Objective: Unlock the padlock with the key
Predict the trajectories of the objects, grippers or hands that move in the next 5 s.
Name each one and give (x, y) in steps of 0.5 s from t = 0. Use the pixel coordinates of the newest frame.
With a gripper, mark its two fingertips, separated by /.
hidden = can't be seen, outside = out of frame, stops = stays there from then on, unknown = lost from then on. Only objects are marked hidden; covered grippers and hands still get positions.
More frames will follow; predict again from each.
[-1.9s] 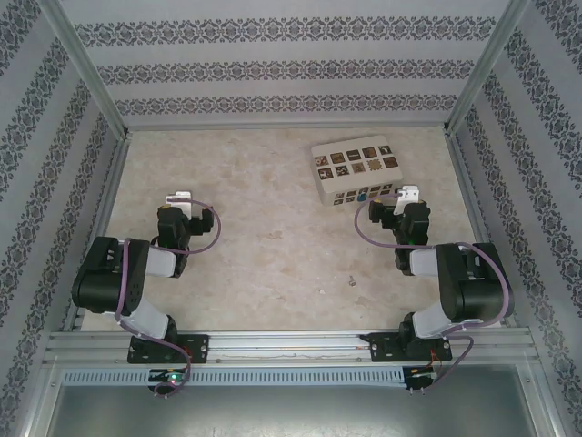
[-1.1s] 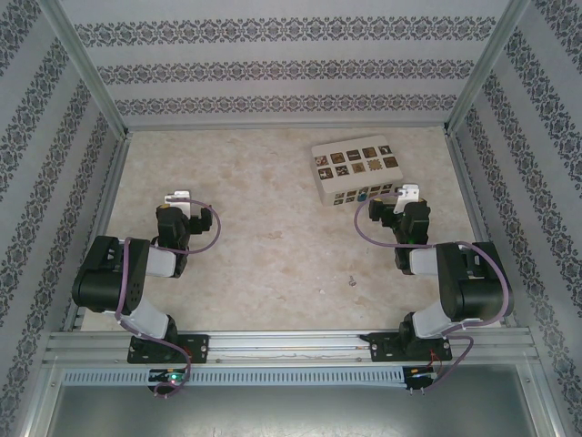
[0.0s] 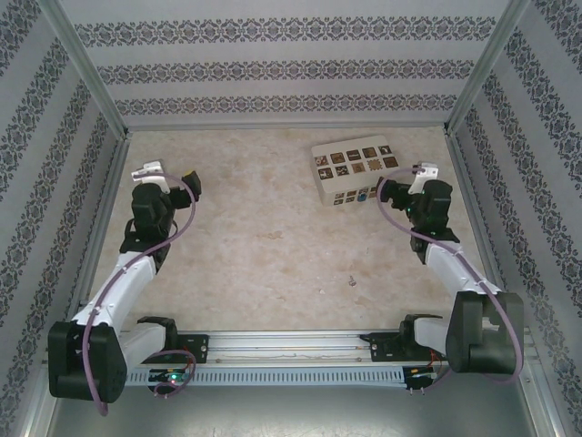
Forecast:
beige box with picture tiles: (357, 170) (357, 170) (357, 170) (356, 170) (346, 173) (318, 187) (309, 193) (299, 199) stops
small blue padlock: (362, 196) (362, 196) (362, 196) (359, 196) (348, 200) (318, 216) (303, 222) (287, 228) stops
robot's left gripper: (156, 180)/(189, 174) (230, 185)/(257, 179) (292, 181)/(316, 175) (314, 187)/(337, 180) (308, 188)/(332, 182) (279, 199)/(305, 191) (259, 197)/(284, 188) (254, 198)/(280, 188) (247, 195)/(272, 185) (227, 205)/(253, 198) (231, 229)/(255, 222)
robot's right gripper: (385, 178)/(416, 183) (397, 154)/(418, 168) (390, 153)/(407, 170) (381, 155)/(398, 172) (369, 164)/(386, 178) (340, 186)/(359, 196) (315, 213)/(335, 220) (308, 220)/(331, 226) (314, 219)/(338, 225) (336, 231)/(362, 234) (348, 268)/(369, 272)

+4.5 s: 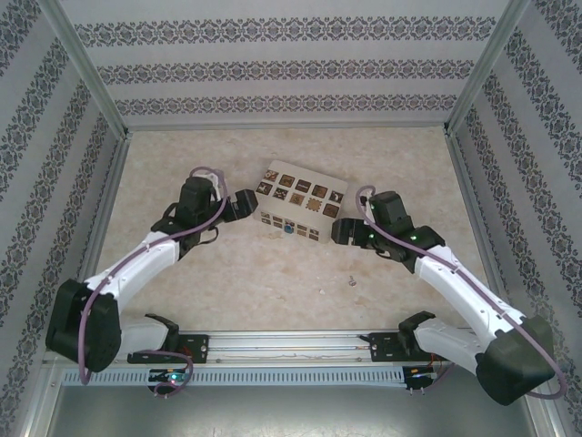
small silver key: (352, 281) hidden hidden hidden hidden hidden hidden hidden (296, 215) (295, 210) (295, 205)
robot's left gripper: (227, 205)/(253, 198) (231, 229)/(255, 222) (233, 228)/(257, 220) (234, 229)/(257, 220) (233, 231)/(257, 222) (234, 223)/(258, 215) (261, 186)/(275, 190) (291, 199)/(295, 204) (300, 205)/(302, 207) (299, 200)/(299, 200) (296, 192)/(296, 192)
robot's right gripper: (335, 230)/(362, 233) (348, 267)/(369, 271) (348, 280)/(361, 284) (350, 281)/(359, 283) (350, 283)/(355, 284) (347, 274)/(347, 274) (315, 229)/(315, 229) (298, 217)/(298, 217) (295, 216)/(295, 216) (296, 211)/(301, 206) (304, 202)/(309, 197)

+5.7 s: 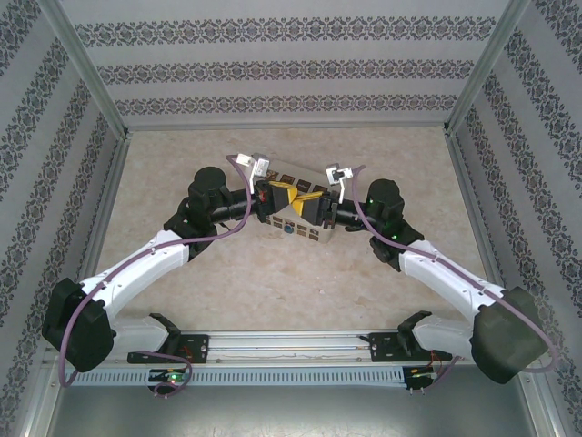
robot's left gripper: (296, 190)/(296, 190) (296, 189)/(296, 189) (277, 179)/(287, 186) (254, 216)/(277, 219) (260, 232)/(278, 234) (267, 232)/(283, 234) (275, 232)/(288, 233) (280, 230)/(291, 231) (284, 226)/(294, 227) stops
robot's right gripper: (293, 204)/(296, 201) (293, 204)/(293, 204) (300, 211)/(300, 211) stops

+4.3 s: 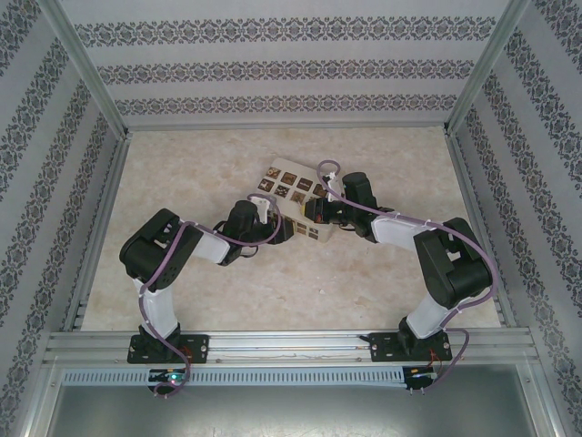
small silver key: (299, 206) (299, 205) (298, 204) (300, 210) (304, 229) (307, 245) (305, 244) (302, 241) (300, 238) (299, 235) (296, 231)
robot's left gripper: (284, 226)/(294, 227) (287, 226)/(297, 226) (289, 223)/(296, 224) (292, 223)/(297, 223) (294, 227)/(297, 226) (294, 230)/(298, 229) stops
robot's right gripper: (302, 210)/(302, 210) (301, 209)/(301, 209) (301, 208)/(301, 208) (301, 209)/(301, 209) (310, 221)/(310, 221) (309, 251)/(309, 251) (310, 254)/(310, 254) (307, 248)/(307, 248) (305, 246)/(305, 246) (303, 243)/(303, 243) (299, 237)/(299, 237)

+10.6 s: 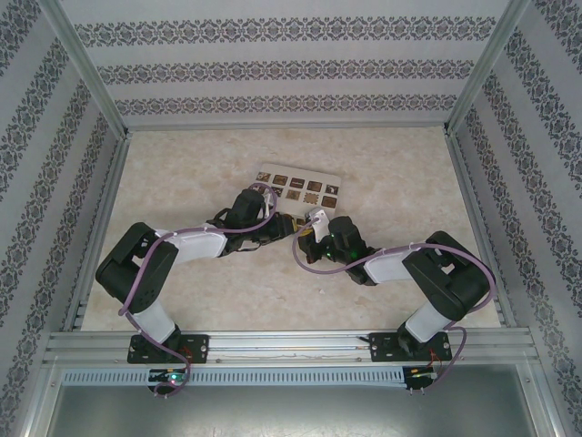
robot's left gripper: (291, 231)/(294, 229) (291, 233)/(294, 231) (288, 234)/(296, 230) (267, 230)/(278, 224) (266, 237)/(274, 230) (273, 238)/(279, 231) (280, 235)/(285, 229) (284, 233)/(287, 226) (283, 227)/(285, 221) (285, 222)/(286, 217) (286, 220)/(286, 218)

